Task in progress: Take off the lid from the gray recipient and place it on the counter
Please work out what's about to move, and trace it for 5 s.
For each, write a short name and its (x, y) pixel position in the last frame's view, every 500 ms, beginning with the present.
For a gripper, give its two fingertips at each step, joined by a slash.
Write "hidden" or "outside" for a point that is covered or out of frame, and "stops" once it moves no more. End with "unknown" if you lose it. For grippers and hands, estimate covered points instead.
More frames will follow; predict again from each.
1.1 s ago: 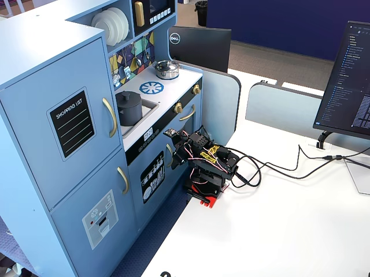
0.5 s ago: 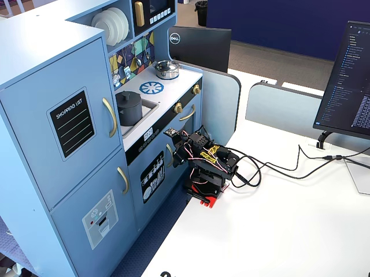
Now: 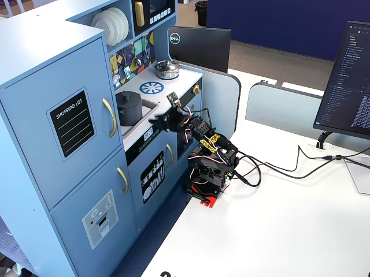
gray pot lid: (127, 99) (127, 99) (127, 99) (126, 98) (126, 97) (126, 97) (139, 84) (158, 76) (164, 84) (164, 93) (164, 95)
black robot gripper: (149, 121)/(150, 119) (139, 114)/(145, 109) (130, 106)/(139, 98) (127, 102)/(134, 95) (125, 99)/(130, 94) (122, 96)/(125, 93) (134, 83)/(137, 81) (154, 74)/(157, 73) (160, 82)/(163, 81) (160, 91)/(163, 89) (159, 93)/(163, 91)

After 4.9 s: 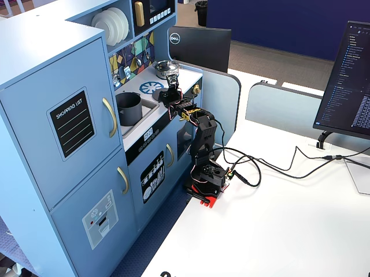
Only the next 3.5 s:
black robot gripper: (160, 93)/(163, 91) (156, 92)/(165, 90) (154, 92)/(166, 89) (155, 85)/(169, 82) (158, 115)/(167, 110) (163, 146)/(167, 141) (168, 162)/(170, 159) (171, 171)/(172, 170)

